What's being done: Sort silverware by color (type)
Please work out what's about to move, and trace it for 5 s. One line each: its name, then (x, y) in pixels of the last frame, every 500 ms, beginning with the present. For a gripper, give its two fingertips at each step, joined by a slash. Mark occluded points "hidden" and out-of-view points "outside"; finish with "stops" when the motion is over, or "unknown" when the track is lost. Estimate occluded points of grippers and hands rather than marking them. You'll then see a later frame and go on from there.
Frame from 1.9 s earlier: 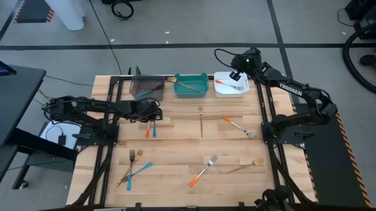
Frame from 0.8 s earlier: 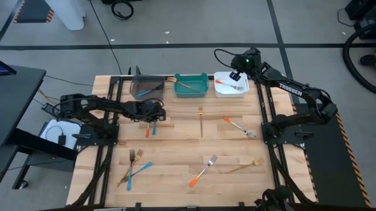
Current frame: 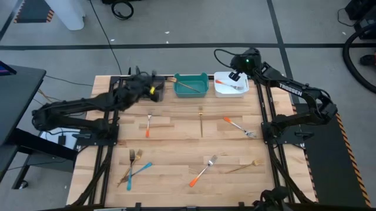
robot's left gripper: (152, 80)/(152, 80) (148, 77)/(148, 77) (147, 82)/(149, 83) (147, 102)/(149, 104) (142, 133)/(145, 135) (147, 139)/(150, 141) (157, 135)/(159, 138) stops
robot's right gripper: (235, 60)/(237, 58) (232, 62)/(234, 60) (226, 68)/(228, 65) (226, 69)/(228, 66) (226, 70)/(228, 67) (205, 106)/(206, 103) (207, 161)/(206, 158) (205, 172)/(202, 169) (206, 171)/(203, 168) (207, 168)/(205, 165) (208, 167)/(208, 166)

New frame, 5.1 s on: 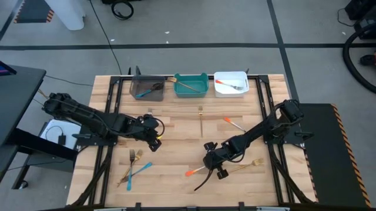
orange-handled fork: (203, 168) (212, 125) (221, 92) (230, 75) (230, 81) (230, 86) stops
robot's left gripper: (158, 133)/(160, 136) (159, 131)/(161, 134) (162, 114)/(165, 117) (161, 91)/(164, 93) (156, 85)/(160, 87) (154, 97)/(157, 98) (139, 129)/(143, 130) (130, 152)/(134, 153) (124, 162)/(129, 163) (129, 170)/(133, 170) (130, 170)/(134, 171)
robot's right gripper: (208, 167)/(208, 166) (211, 143)/(210, 142) (232, 85)/(232, 85) (233, 78)/(234, 77) (234, 84)/(235, 83) (236, 79)/(238, 75) (238, 77)/(240, 74) (229, 84)/(232, 82) (223, 97)/(225, 94) (222, 108)/(223, 105) (220, 113)/(221, 109)

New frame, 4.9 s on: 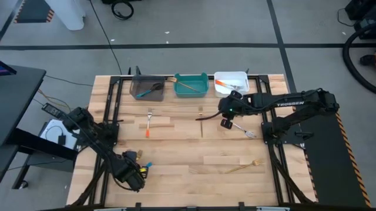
blue-handled fork: hidden (134, 168) (138, 155) (146, 106) (150, 74) (149, 80) (148, 86) (149, 89) hidden hidden hidden
robot's left gripper: (130, 170)/(134, 171) (133, 171)/(133, 171) (137, 160)/(137, 160) (142, 102)/(143, 102) (151, 69)/(152, 70) (149, 83)/(150, 84) (146, 85)/(148, 88) (148, 88)/(150, 91) (146, 90)/(149, 94) stops
robot's right gripper: (221, 112)/(222, 109) (220, 113)/(221, 109) (219, 108)/(220, 104) (217, 82)/(220, 79) (228, 72)/(231, 69) (232, 74)/(235, 72) (228, 78)/(231, 75) (212, 96)/(214, 95) (199, 103)/(202, 103) (201, 108)/(203, 107) (200, 109)/(202, 108)

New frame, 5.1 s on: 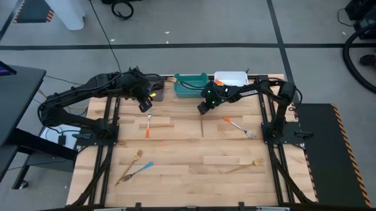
gold fork: (201, 121) (201, 122) (192, 77) (193, 80) (196, 87) stops
orange-handled fork: (149, 123) (149, 123) (149, 123) (149, 123) (149, 123) (149, 123) (148, 123) (148, 123) (148, 123) (162, 109) (176, 96)
robot's left gripper: (149, 91)/(151, 95) (148, 90)/(150, 93) (152, 87)/(154, 90) (152, 87)/(155, 90) (152, 86)/(155, 90) (146, 94)/(149, 97) (146, 110)/(149, 111) (147, 117)/(150, 118) (147, 119)/(150, 120) (152, 122)/(153, 122) (178, 90)/(179, 90)
robot's right gripper: (199, 109)/(201, 108) (198, 109)/(198, 109) (201, 67)/(201, 67) (201, 70)/(201, 70) (197, 73)/(200, 73) (198, 66)/(201, 64) (207, 68)/(210, 66) (204, 73)/(207, 71) (205, 74)/(208, 71) (204, 75)/(207, 72) (197, 87)/(199, 84)

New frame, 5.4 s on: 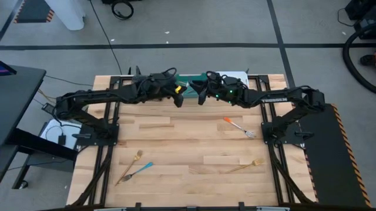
orange-handled fork: (187, 85) (201, 85) (215, 86) (232, 85) stops
gold fork: (129, 167) (129, 167) (129, 167) (129, 167) (129, 167) (129, 167) (129, 167) (129, 167) (129, 167) (133, 171) (138, 173)
blue-handled fork: (137, 172) (137, 172) (137, 172) (137, 172) (137, 172) (137, 172) (137, 172) (137, 172) (137, 172) (141, 174) (146, 176)
robot's left gripper: (186, 87)/(186, 88) (188, 90)/(188, 90) (180, 83)/(182, 85) (170, 90)/(171, 93) (159, 97)/(161, 99) (140, 111)/(143, 113) (134, 135)/(136, 138) (128, 157)/(131, 159) (129, 162)/(131, 164) (131, 164)/(133, 167) (136, 166)/(138, 168)
robot's right gripper: (191, 83)/(193, 80) (190, 82)/(190, 81) (205, 74)/(206, 74) (228, 68)/(228, 68) (231, 77)/(233, 75) (236, 69)/(238, 66) (235, 69)/(238, 67) (226, 82)/(228, 79) (221, 89)/(223, 86) stops

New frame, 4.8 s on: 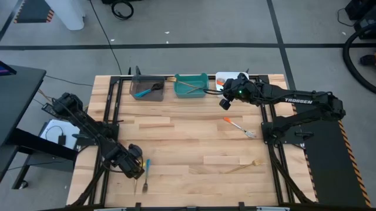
gold fork: (137, 173) (139, 173) (141, 173) (142, 173) (142, 173) (142, 173) (137, 173) (149, 156) (161, 115) (171, 87) (175, 84)
robot's left gripper: (135, 166)/(137, 168) (137, 167)/(139, 169) (138, 168)/(140, 169) (138, 169)/(142, 170) (138, 170)/(142, 170) (140, 165)/(144, 165) (139, 163)/(140, 163) (151, 148)/(151, 149) (166, 99)/(166, 99) (173, 83)/(173, 83) (176, 84)/(177, 84)
robot's right gripper: (221, 90)/(223, 87) (221, 90)/(223, 87) (221, 90)/(223, 87) (221, 90)/(223, 87) (221, 90)/(223, 87) (221, 90)/(223, 87) (221, 90)/(223, 87) (210, 94)/(211, 91) (190, 90)/(191, 87) (180, 84)/(181, 81) (176, 78)/(177, 75)

